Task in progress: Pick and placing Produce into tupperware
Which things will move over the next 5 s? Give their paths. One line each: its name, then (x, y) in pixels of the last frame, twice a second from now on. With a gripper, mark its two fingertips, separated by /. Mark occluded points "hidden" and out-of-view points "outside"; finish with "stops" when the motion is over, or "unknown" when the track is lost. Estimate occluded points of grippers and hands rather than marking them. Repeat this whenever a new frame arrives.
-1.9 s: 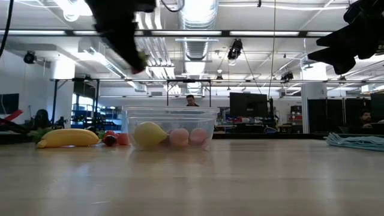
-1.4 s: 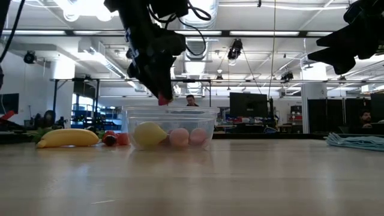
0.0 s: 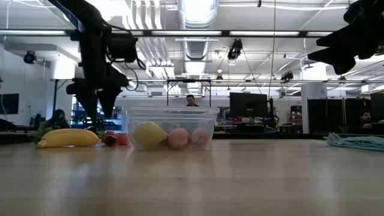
robot's left gripper: (95, 118)/(108, 117) (105, 132)/(122, 129) (101, 137)/(121, 135) (107, 137)/(120, 136) (106, 141)/(117, 140) (107, 141)/(116, 140) (113, 138)/(119, 138) (156, 87)/(159, 83) (148, 104)/(152, 97) (153, 105)/(160, 96) (123, 98)/(120, 98)

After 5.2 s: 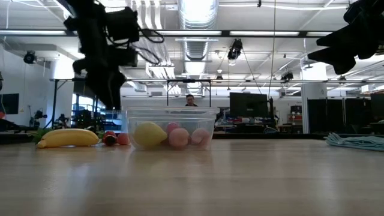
small red apple: (123, 139) (123, 139) (123, 139) (124, 139) (124, 139) (122, 138) (130, 103) (151, 96) hidden hidden hidden
robot's left gripper: (118, 108)/(112, 107) (120, 125)/(112, 128) (125, 126)/(117, 130) (127, 138)/(119, 142) (128, 139)/(122, 143) (126, 140)/(123, 141) (132, 105)/(131, 106) (156, 93)/(154, 93) (145, 105)/(143, 100) (108, 103)/(113, 101) (98, 120)/(94, 122)

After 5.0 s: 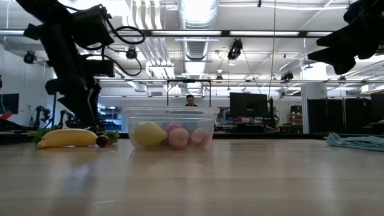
red strawberry: (109, 137) (109, 137) (109, 137) (109, 137) (109, 137) (109, 137) (112, 119) (136, 76) (154, 77) hidden hidden
robot's left gripper: (98, 120)/(94, 122) (105, 122)/(99, 124) (109, 124)/(103, 126) (112, 128)/(106, 129) (112, 135)/(106, 137) (115, 136)/(112, 137) (120, 119)/(118, 120) (144, 77)/(144, 73) (162, 80)/(161, 70) (147, 82)/(145, 64) (113, 104)/(106, 98)

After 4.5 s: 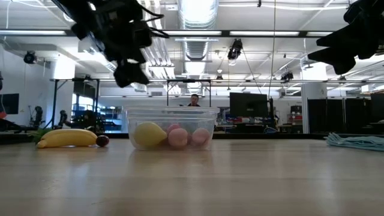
small dark plum: (103, 141) (103, 141) (103, 141) (103, 141) (103, 141) (103, 141) (103, 140) (114, 123) (140, 81) (163, 128) (163, 128)
robot's left gripper: (147, 82)/(145, 64) (113, 104)/(106, 98) (110, 131)/(101, 129) (111, 138)/(102, 137) (107, 139)/(101, 139) (107, 140)/(101, 141) (107, 140)/(103, 140) (109, 119)/(107, 119) (145, 84)/(142, 82) (163, 90)/(159, 83) (81, 99)/(83, 97)

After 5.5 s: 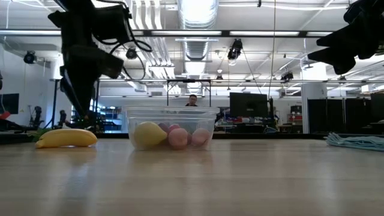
clear plastic container: (171, 128) (171, 128) (171, 128) (171, 128) (171, 128) (171, 128) (174, 128) (189, 128) stops
yellow banana bunch: (67, 138) (67, 138) (67, 138) (67, 138) (67, 138) (67, 138) (91, 126) (150, 80) (195, 60) (211, 123) (211, 128)
red strawberry: (187, 139) (187, 139) (187, 139) (187, 139) (187, 139) (187, 139) (190, 139) (204, 139) stops
round pink fruit: (175, 132) (175, 132) (175, 132) (175, 132) (175, 132) (175, 132) (179, 132) (195, 133) (194, 134) hidden hidden
small dark plum: (163, 128) (163, 128) (163, 128) (163, 128) (163, 128) (163, 128) (167, 129) (184, 130) stops
yellow lemon: (149, 134) (149, 134) (149, 134) (149, 134) (149, 134) (149, 134) (153, 134) (169, 133) (166, 134) stops
pink peach: (178, 138) (178, 138) (178, 138) (178, 138) (178, 138) (178, 138) (181, 138) (194, 137) stops
pink peach: (200, 137) (200, 137) (200, 137) (200, 137) (200, 137) (200, 137) (204, 137) (219, 136) stops
robot's left gripper: (84, 114)/(87, 110) (74, 119)/(78, 115) (67, 126)/(64, 125) (74, 128)/(74, 127) (71, 142)/(71, 143) (78, 142)/(76, 143) (99, 132)/(98, 133) (154, 84)/(155, 82) (206, 58)/(206, 50) (200, 91)/(204, 83) (117, 87)/(123, 85)

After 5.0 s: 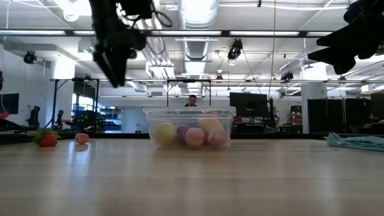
small red apple: (82, 139) (82, 139) (83, 139) (85, 139) (138, 85) (183, 90) (196, 127) stops
robot's left gripper: (117, 87)/(123, 85) (59, 124)/(69, 128) (74, 138)/(82, 142) (80, 140)/(84, 142) (133, 105)/(135, 104) (185, 80)/(187, 76) (126, 95)/(130, 94) (59, 108)/(58, 112) (49, 115)/(63, 114) (44, 126)/(65, 127) (36, 133)/(57, 137)

